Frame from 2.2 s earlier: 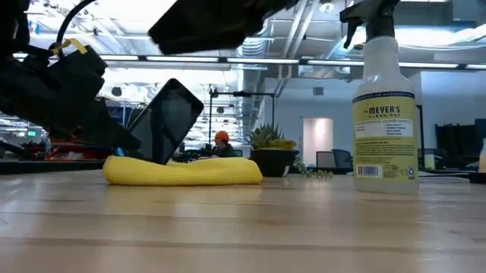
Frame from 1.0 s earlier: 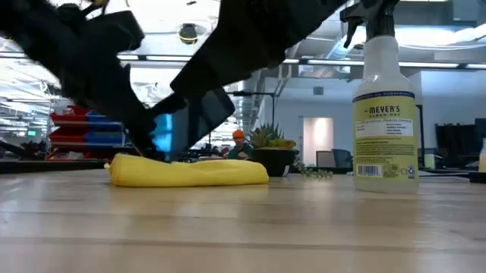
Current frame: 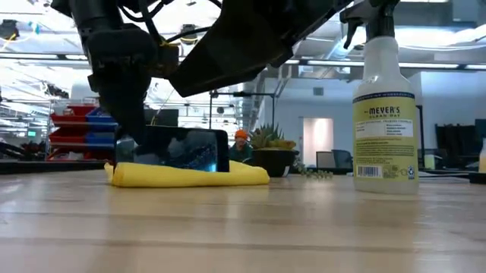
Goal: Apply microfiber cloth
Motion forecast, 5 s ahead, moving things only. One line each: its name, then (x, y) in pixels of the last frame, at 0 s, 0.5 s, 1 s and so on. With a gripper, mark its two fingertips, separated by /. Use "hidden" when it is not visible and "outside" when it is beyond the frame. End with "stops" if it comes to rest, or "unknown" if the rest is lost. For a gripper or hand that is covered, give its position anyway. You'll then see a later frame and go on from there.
black smartphone: (172, 152) (146, 110) (116, 111) (105, 122) (105, 121) (103, 119) (101, 134) (103, 136) (114, 121) (129, 109) (138, 95)
yellow microfiber cloth: (189, 174) (183, 173) (181, 173) (181, 173) (181, 173) (182, 172) (207, 154) (208, 135) (177, 133) (190, 130) (198, 107)
left gripper: (142, 144)/(128, 142) (120, 102)/(107, 102) (93, 104)/(82, 105) (82, 116)/(72, 117) (81, 114)/(71, 117) (78, 113)/(69, 116) (78, 127)/(67, 132) (91, 128)/(78, 137) (114, 112)/(101, 125) (123, 102)/(111, 115) (127, 93)/(115, 103)
right gripper: (183, 96)/(169, 80) (135, 110)/(125, 100) (136, 129)/(129, 122) (172, 150)/(166, 145) (174, 164)/(171, 160) (149, 177)/(154, 169) (176, 143)/(182, 137) (179, 106)/(184, 101) (140, 110)/(145, 104) (155, 126)/(156, 118) (175, 82)/(175, 75)

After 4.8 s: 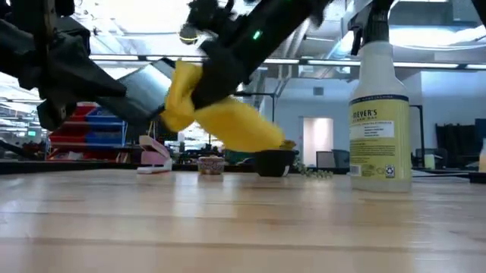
black smartphone: (137, 92) (139, 101) (137, 98) (136, 99) (136, 101) (139, 98) (137, 95) (139, 91) (137, 89) (134, 84) (142, 70)
yellow microfiber cloth: (216, 114) (172, 97) (179, 116) (181, 113) (184, 115) (195, 125) (187, 109) (198, 106) (196, 94) (191, 88) (197, 86)
left gripper: (125, 91)/(113, 101) (131, 95)/(117, 107) (131, 93)/(117, 105) (132, 93)/(117, 105) (132, 92)/(118, 105) (134, 91)/(120, 103) (132, 88)/(118, 101) (134, 87)/(120, 99) (134, 83)/(120, 95) (133, 79)/(120, 90) (138, 65)/(126, 76)
right gripper: (194, 107)/(191, 99) (146, 46)/(152, 40) (156, 79)/(160, 73) (154, 77)/(158, 71) (151, 79)/(156, 73) (163, 88)/(167, 82) (149, 76)/(153, 70) (167, 71)/(168, 64) (157, 64)/(160, 58) (139, 65)/(146, 59) (154, 63)/(159, 57)

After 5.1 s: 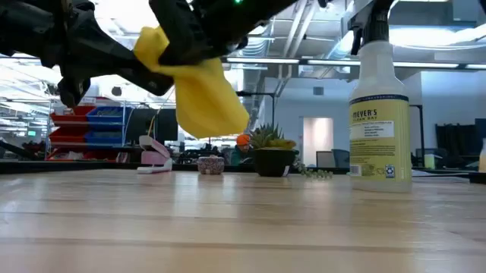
black smartphone: (144, 67) (149, 63) (145, 66) (142, 70) (142, 69) (146, 63) (145, 64) (146, 64) (149, 58) stops
yellow microfiber cloth: (198, 85) (203, 64) (196, 66) (188, 67) (191, 75) (200, 68) (196, 66) (195, 67) (204, 59) (201, 60) (197, 61)
spray bottle with yellow label: (379, 102) (379, 102) (379, 102) (379, 102) (379, 102) (379, 102) (379, 102) (379, 102) (381, 103) (387, 103) (393, 103)
right gripper: (159, 62)/(163, 56) (172, 33)/(177, 28) (164, 35)/(169, 30) (155, 36)/(160, 31) (152, 49)/(158, 43) (169, 38)/(175, 33) (160, 41)/(166, 35) (155, 45)/(161, 39) (180, 23)/(185, 17) (179, 17)/(185, 11) (178, 11)/(185, 5)

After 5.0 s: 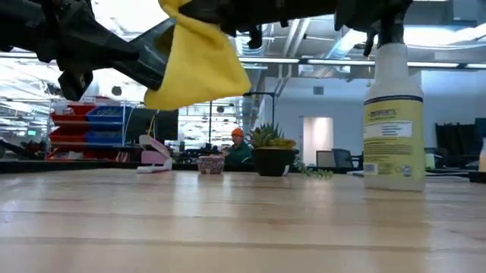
black smartphone: (148, 55) (147, 57) (145, 60) (143, 64) (147, 59) (143, 64) (149, 45) (154, 37) (149, 69) (141, 151) (155, 167)
yellow microfiber cloth: (197, 61) (184, 63) (173, 65) (170, 77) (185, 62) (178, 81) (183, 130) (248, 138) (327, 112) (342, 75) (336, 83)
left gripper: (139, 55)/(128, 66) (140, 56)/(128, 67) (141, 57)/(128, 68) (140, 59)/(128, 71) (140, 56)/(128, 67) (138, 60)/(126, 71) (137, 43)/(127, 55) (133, 37)/(124, 48) (125, 66)/(115, 76) (125, 144)/(115, 156) (131, 138)/(126, 155)
right gripper: (178, 11)/(185, 5) (166, 21)/(171, 15) (152, 29)/(158, 23) (137, 36)/(143, 30) (158, 27)/(164, 21) (148, 41)/(154, 35) (149, 96)/(154, 90) (209, 107)/(213, 100) (281, 74)/(282, 66) (296, 26)/(299, 18) (288, 36)/(291, 28)

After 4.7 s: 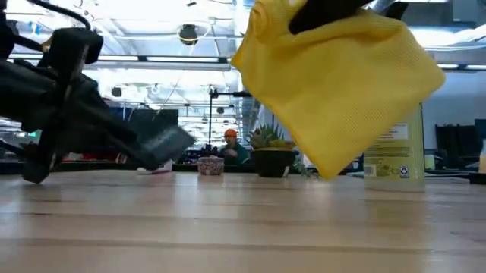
black smartphone: (150, 146) (158, 181) stops
yellow microfiber cloth: (336, 77) (335, 86) (283, 102) (281, 158) (289, 176) stops
left gripper: (136, 137)/(128, 150) (128, 138)/(125, 158) (121, 133)/(116, 154) (120, 134)/(115, 154) (129, 114)/(125, 135) (154, 31)/(152, 54) (135, 26)/(137, 43) (132, 35)/(133, 52) (135, 56)/(137, 69) (136, 80)/(137, 89) (130, 85)/(132, 89)
right gripper: (290, 31)/(293, 24) (286, 39)/(290, 31) (255, 66)/(258, 58) (260, 144)/(257, 136) (283, 158)/(260, 150) outside (352, 11)/(357, 5) (387, 56)/(382, 46) (395, 81)/(390, 72) (392, 81)/(388, 75) (392, 82)/(389, 77)

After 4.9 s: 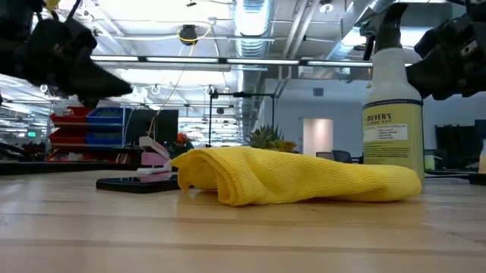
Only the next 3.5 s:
left gripper: (131, 86)/(133, 91) (125, 77)/(129, 83) (123, 73)/(127, 80) stops

